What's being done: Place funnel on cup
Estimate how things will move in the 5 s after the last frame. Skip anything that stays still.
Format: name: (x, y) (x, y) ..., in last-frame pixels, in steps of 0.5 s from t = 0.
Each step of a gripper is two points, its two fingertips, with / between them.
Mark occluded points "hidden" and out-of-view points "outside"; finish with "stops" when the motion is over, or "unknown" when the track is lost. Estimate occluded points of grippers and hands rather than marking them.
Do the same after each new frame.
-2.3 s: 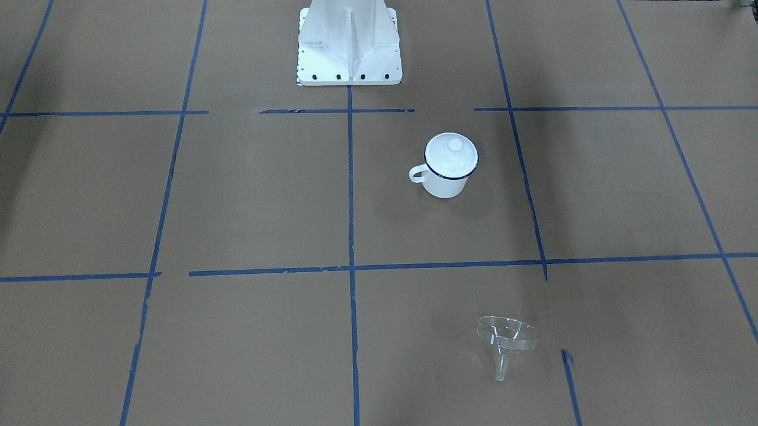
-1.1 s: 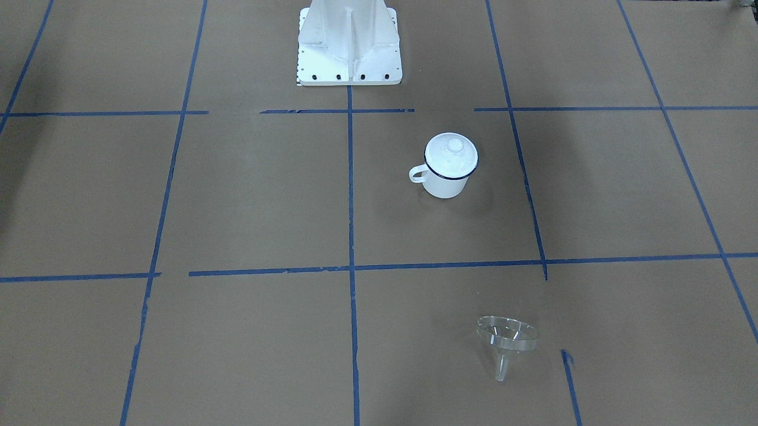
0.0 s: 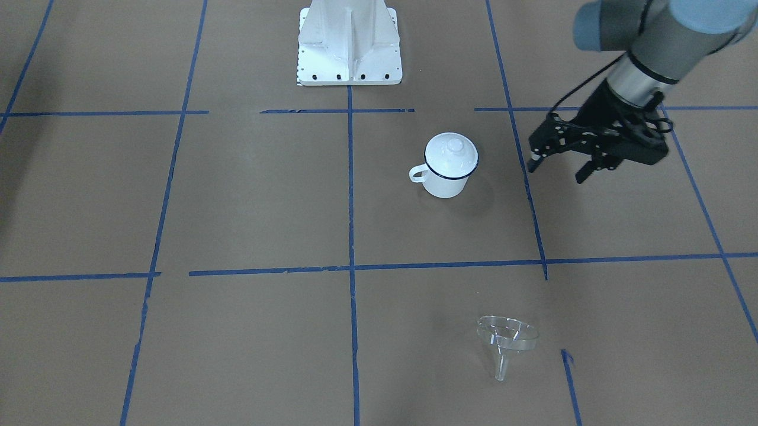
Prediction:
white round lid with knob: (451, 154) (451, 154) (451, 154) (451, 154) (452, 153) (454, 151) (465, 151) (494, 152) (522, 153) (513, 155) (505, 157)
robot's left gripper: (578, 181)/(534, 170) (481, 143)/(439, 142) (473, 145)/(432, 147) (473, 151)/(437, 154) (471, 151)/(438, 153) (465, 151)/(449, 152) (480, 138)/(463, 138) (533, 134)/(516, 132) (530, 153)/(516, 152) (517, 157)/(503, 155) (526, 157)/(494, 153)

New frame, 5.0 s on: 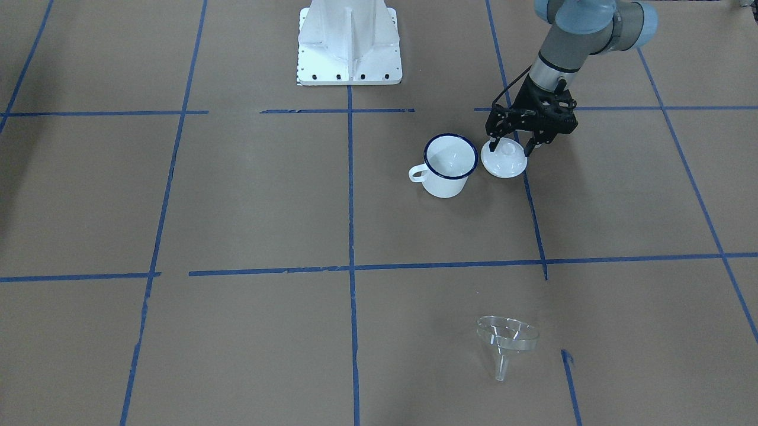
clear funnel: (506, 342) (506, 342) (506, 342) (506, 342) (506, 342) (506, 342) (506, 342) (495, 321) (474, 278) (472, 220) (476, 157)
robot's left gripper: (523, 157)/(495, 153) (529, 173)/(495, 174) (496, 244)/(480, 261) (500, 291)/(493, 313) (501, 321)/(499, 345) (512, 339)/(512, 358) (514, 348)/(514, 356) (511, 352)/(511, 353) (474, 300)/(474, 301) (460, 187)/(459, 188) (447, 139)/(445, 139)

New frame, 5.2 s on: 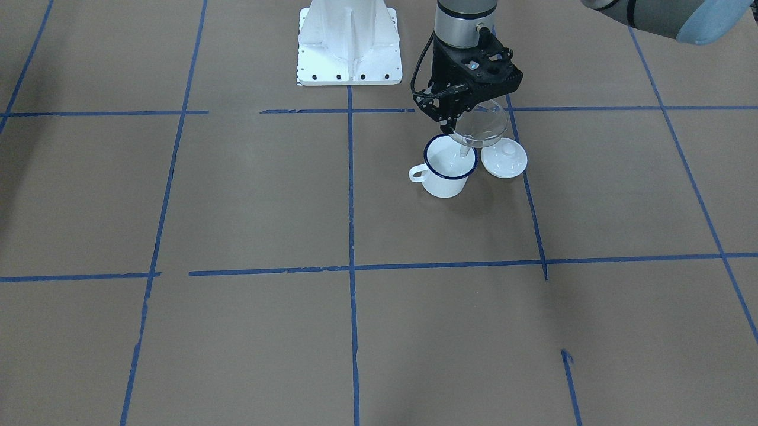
clear funnel: (478, 127) (462, 140) (458, 153) stops
robot's left gripper: (449, 133)/(447, 134) (437, 143)/(435, 144) (435, 158)/(433, 158) (437, 163)/(435, 163) (434, 163)/(432, 164) (431, 161)/(429, 161) (445, 155)/(418, 159) (516, 166)/(469, 162) (703, 180)/(646, 164) outside outside

